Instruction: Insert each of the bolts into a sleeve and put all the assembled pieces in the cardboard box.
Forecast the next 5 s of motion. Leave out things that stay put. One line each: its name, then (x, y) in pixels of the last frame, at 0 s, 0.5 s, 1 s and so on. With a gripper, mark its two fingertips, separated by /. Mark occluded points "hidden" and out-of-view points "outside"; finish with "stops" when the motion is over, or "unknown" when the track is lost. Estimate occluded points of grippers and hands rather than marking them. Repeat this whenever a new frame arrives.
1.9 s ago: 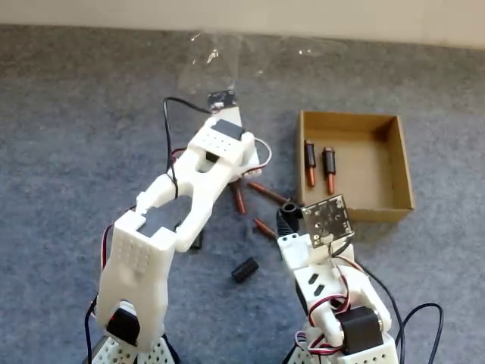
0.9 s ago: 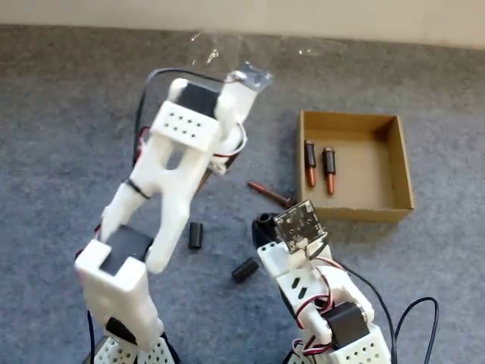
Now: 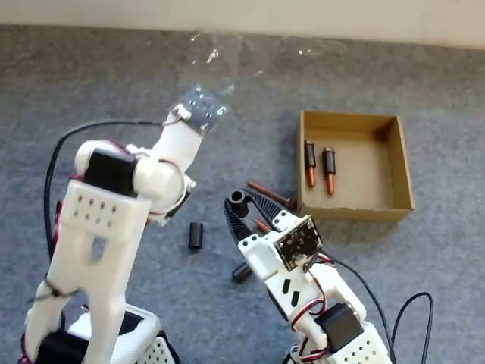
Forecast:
copper bolt: hidden (176, 158) (199, 158) (222, 158) (231, 156) (230, 153) (229, 150) (230, 160) (230, 169) (231, 178) (234, 183)
left gripper: (171, 162)/(181, 168) (174, 147)/(187, 152) (194, 149)/(211, 154) (215, 152)/(234, 155) (223, 151)/(243, 154) (223, 149)/(242, 151) (223, 146)/(241, 149) (223, 156)/(242, 158) (223, 166)/(243, 167) (224, 175)/(243, 177) (227, 178)/(246, 184)

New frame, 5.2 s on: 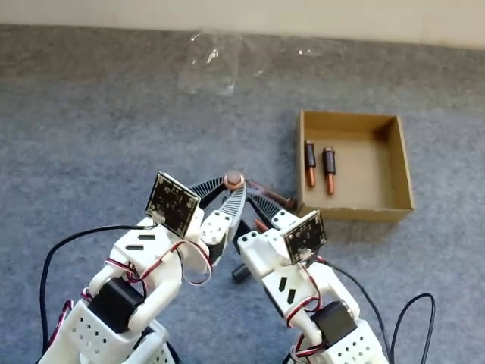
copper bolt: (233, 184) (233, 191) (239, 193) (239, 194) (239, 194) (256, 194) (273, 195) (308, 177) (338, 154) hidden hidden
black sleeve: (239, 199) (237, 199) (239, 197) (239, 197) (239, 197) (256, 198) (273, 198) (308, 180) (338, 152) hidden hidden
left gripper: (226, 179)/(245, 184) (226, 186)/(245, 191) (221, 180)/(257, 196) (215, 169)/(259, 188) (209, 157)/(261, 180) (165, 170)/(201, 185) (121, 184)/(141, 189) (120, 190)/(132, 192) (124, 194)/(135, 196) stops
right gripper: (228, 199)/(247, 192) (227, 201)/(247, 195) (227, 196)/(249, 190) (228, 197)/(249, 190) (228, 197)/(249, 190) (246, 198)/(267, 191) (263, 199)/(284, 192) (297, 180)/(319, 175) (330, 151)/(347, 149) (342, 158)/(355, 158) (339, 157)/(355, 157)

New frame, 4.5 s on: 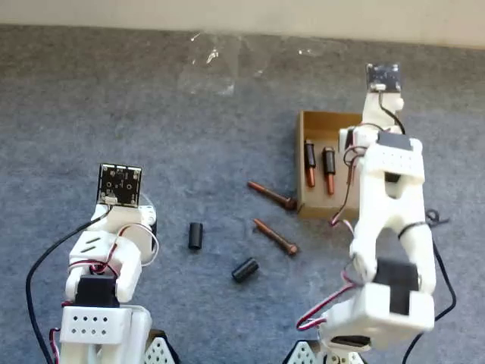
right gripper: (342, 158)/(355, 158) (339, 157)/(355, 157) (336, 156)/(354, 156) (327, 158)/(347, 156) (298, 168)/(317, 161) (264, 214)/(283, 202) (253, 242)/(273, 226) (249, 259)/(266, 233) (252, 248)/(271, 223) (260, 227)/(286, 199) (265, 207)/(295, 190)

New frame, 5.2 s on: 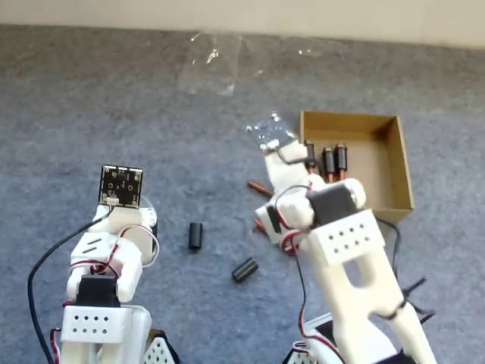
left gripper: (125, 195)/(136, 196) (108, 196)/(119, 196) (111, 199)/(121, 199) (91, 202)/(102, 201) (88, 202)/(98, 201) (85, 203)/(95, 202) (84, 203)/(95, 202) (85, 203)/(96, 202) (89, 205)/(100, 204) stops
right gripper: (268, 199)/(298, 186) (224, 203)/(252, 187) (233, 231)/(236, 199) (238, 256)/(232, 223) (241, 265)/(232, 234) (243, 273)/(231, 244) (245, 278)/(231, 250) (247, 282)/(232, 256) (251, 282)/(235, 258) (252, 280)/(239, 260) (250, 277)/(242, 263)

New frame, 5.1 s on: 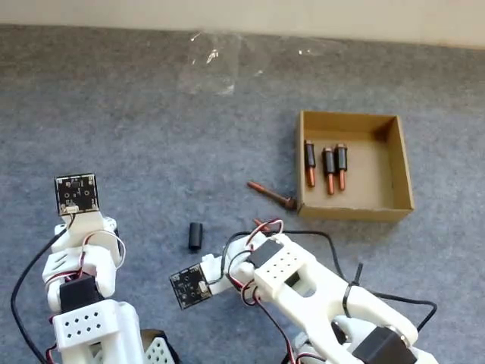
black sleeve: hidden hidden hidden (269, 204) (285, 202) (294, 208) (308, 210) (320, 208) (338, 208) (359, 211) (376, 218)
left gripper: (89, 205)/(100, 204) (91, 205)/(101, 204) (92, 205)/(102, 204) (92, 205)/(103, 204) (98, 205)/(109, 205) (112, 207)/(121, 211) (135, 205)/(141, 213) (172, 192)/(176, 202) (211, 187)/(212, 201) (243, 197)/(240, 215) (258, 203)/(252, 223)
right gripper: (250, 276)/(242, 263) (252, 252)/(251, 239) (253, 228)/(259, 214) (262, 209)/(275, 197) (275, 204)/(294, 197) (283, 209)/(304, 205) (297, 209)/(317, 208) (309, 207)/(330, 208) (328, 206)/(348, 209) (349, 208)/(369, 213) (365, 214)/(385, 221)

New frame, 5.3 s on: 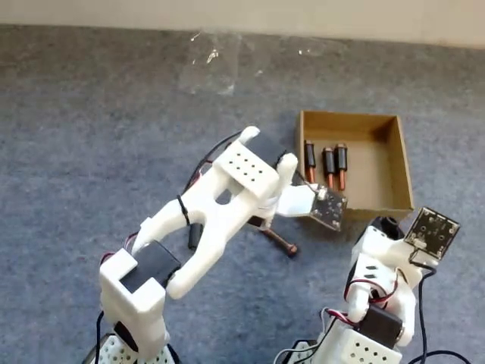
black sleeve: (389, 224) (393, 226) (393, 225) (393, 225) (394, 225) (394, 225) (399, 227) (399, 228) (405, 231) (415, 238) (415, 238)
left gripper: (263, 202)/(256, 223) (272, 213)/(263, 234) (276, 213)/(266, 235) (279, 217)/(268, 238) (282, 222)/(271, 242) (285, 227)/(274, 246) (286, 229)/(275, 248) (287, 230)/(276, 249) (289, 232)/(277, 251) (291, 237)/(279, 254) (289, 239)/(281, 251)
right gripper: (379, 218)/(398, 227) (383, 220)/(402, 230) (382, 219)/(402, 229) (382, 219)/(402, 229) (383, 219)/(403, 230) (383, 219)/(403, 230) (389, 221)/(408, 232) (390, 222)/(408, 233) (395, 225)/(414, 237) (406, 230)/(424, 244) (406, 230)/(424, 244)

